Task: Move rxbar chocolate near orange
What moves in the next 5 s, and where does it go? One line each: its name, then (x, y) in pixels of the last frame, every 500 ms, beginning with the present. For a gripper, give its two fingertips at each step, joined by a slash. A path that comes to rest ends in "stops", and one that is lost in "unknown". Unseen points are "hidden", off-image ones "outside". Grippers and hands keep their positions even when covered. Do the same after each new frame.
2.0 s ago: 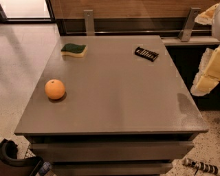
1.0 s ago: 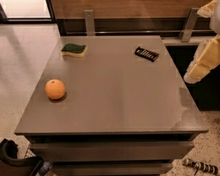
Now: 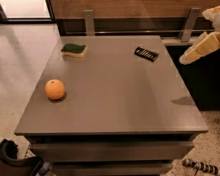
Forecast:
robot gripper: (181, 61)/(203, 13) (178, 60)/(199, 17) (174, 56)/(195, 18) (168, 51)/(189, 20) (162, 49)/(179, 27) (156, 52)/(173, 32) (151, 56)/(168, 38) (146, 61)/(162, 43) (145, 62)/(162, 43) (145, 63)/(161, 45) (144, 62)/(155, 49)

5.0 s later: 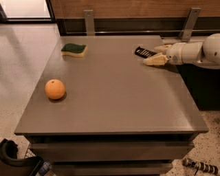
black rxbar chocolate bar: (146, 54) (144, 54) (144, 53) (144, 53) (145, 53) (148, 50) (153, 45) (153, 50) (145, 63) (129, 81) (111, 89)
robot gripper: (144, 62)/(155, 49) (144, 59)/(149, 52) (145, 58)/(150, 52) (145, 58)/(150, 52) (146, 57)/(151, 50) (150, 54)/(155, 47) (157, 49)/(162, 41) (157, 55)/(162, 45) (148, 69)/(153, 57) (131, 88)/(137, 75) (114, 96)/(119, 82)

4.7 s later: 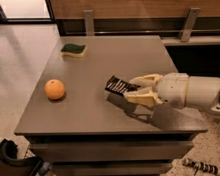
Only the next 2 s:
black rxbar chocolate bar: (122, 87) (106, 89) (98, 89) (95, 88) (92, 87)
robot gripper: (124, 95)/(130, 82) (108, 96)/(113, 83) (101, 95)/(104, 82) (97, 93)/(101, 80) (94, 91)/(97, 78)

